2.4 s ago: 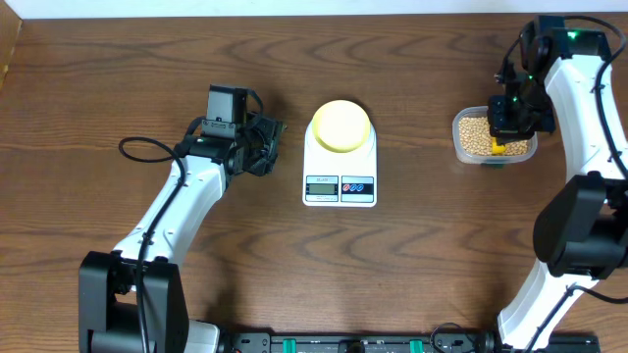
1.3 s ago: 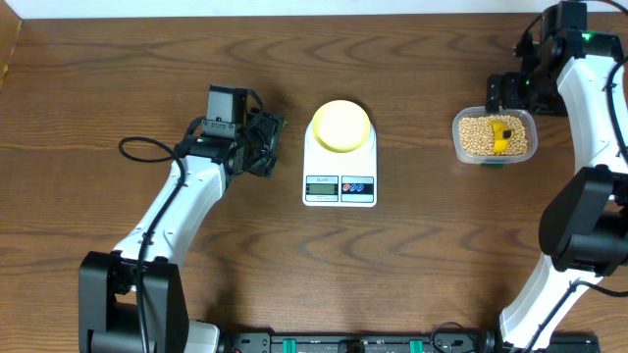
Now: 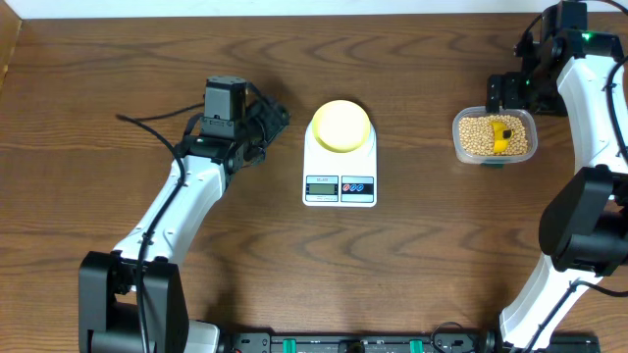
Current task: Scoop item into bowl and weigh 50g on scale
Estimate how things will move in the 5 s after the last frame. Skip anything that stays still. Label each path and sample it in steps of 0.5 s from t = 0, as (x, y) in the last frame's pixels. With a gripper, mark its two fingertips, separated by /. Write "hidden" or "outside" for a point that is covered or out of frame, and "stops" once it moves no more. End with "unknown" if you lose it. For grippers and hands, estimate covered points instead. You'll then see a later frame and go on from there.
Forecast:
robot's left gripper: (274, 123)/(284, 113) (329, 130)/(330, 130) (344, 165)/(358, 172) (337, 183)/(363, 199) (349, 158)/(389, 177) (348, 157)/(389, 173) (356, 165)/(396, 182) (361, 174)/(402, 192) (348, 187)/(388, 203) (349, 182)/(387, 200) (352, 186)/(392, 202)

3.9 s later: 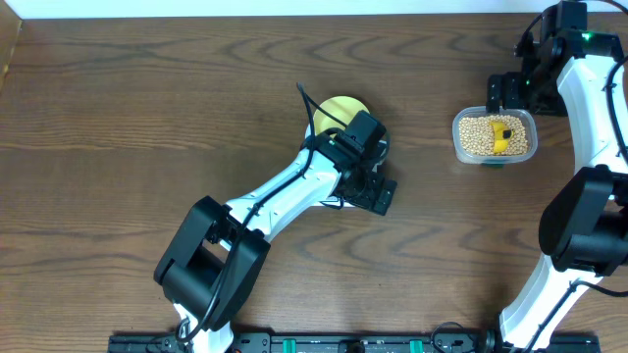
robot's left gripper: (349, 190)/(389, 205) (349, 183)/(388, 201) (349, 186)/(389, 201) (348, 195)/(388, 211) (338, 184)/(376, 207) (340, 183)/(375, 208) (351, 190)/(385, 218) (352, 193)/(386, 221) stops

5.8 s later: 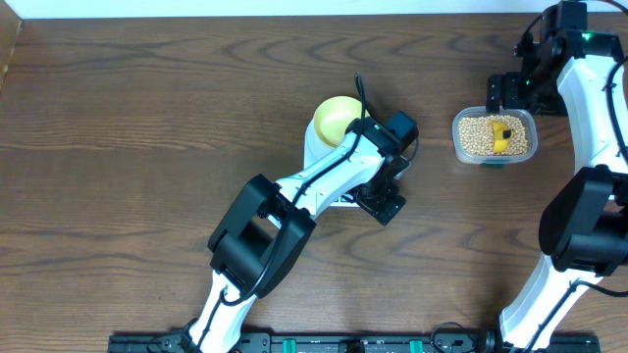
robot's left gripper: (352, 192)/(385, 220) (350, 191)/(384, 217) (350, 192)/(385, 217) (350, 191)/(385, 216) (350, 191)/(385, 215) (350, 191)/(385, 214) (350, 191)/(385, 214) (348, 186)/(383, 208) (346, 186)/(382, 208) (342, 187)/(380, 210) (322, 169)/(364, 189)

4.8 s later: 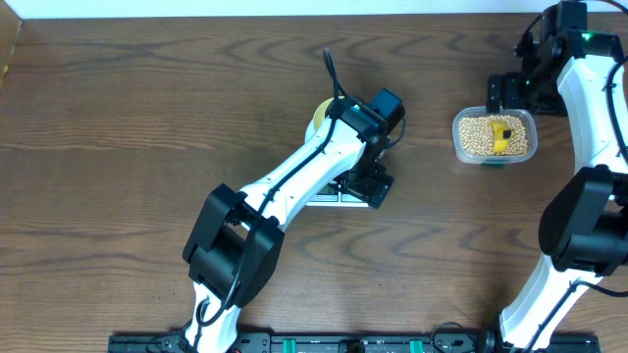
robot's left gripper: (330, 178)/(371, 200) (302, 158)/(347, 170) (256, 124)/(304, 123) (242, 122)/(290, 118) (242, 122)/(290, 118) (242, 122)/(290, 118) (242, 122)/(290, 118) (242, 122)/(290, 118) (246, 131)/(293, 127) (264, 135)/(310, 131) (271, 151)/(319, 162)

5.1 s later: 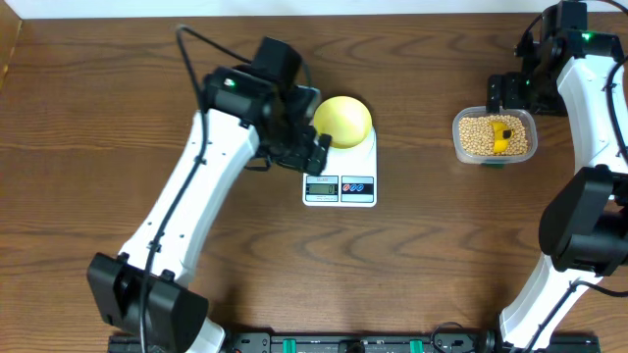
robot's left gripper: (281, 150)/(327, 166) (289, 176)/(328, 202) (296, 166)/(336, 190) (306, 169)/(347, 192) stops

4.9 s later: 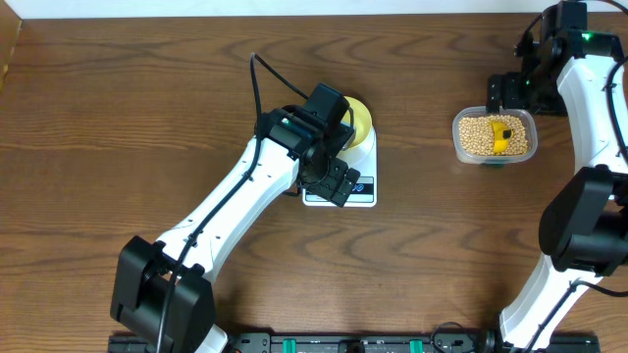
robot's right gripper: (490, 106)/(539, 109) (490, 106)/(539, 109) (490, 106)/(539, 109) (490, 106)/(539, 109) (490, 106)/(539, 109) (490, 106)/(539, 109) (490, 101)/(540, 103) (501, 115)/(516, 116) (480, 127)/(498, 127) (491, 138)/(503, 138) (494, 134)/(496, 134)

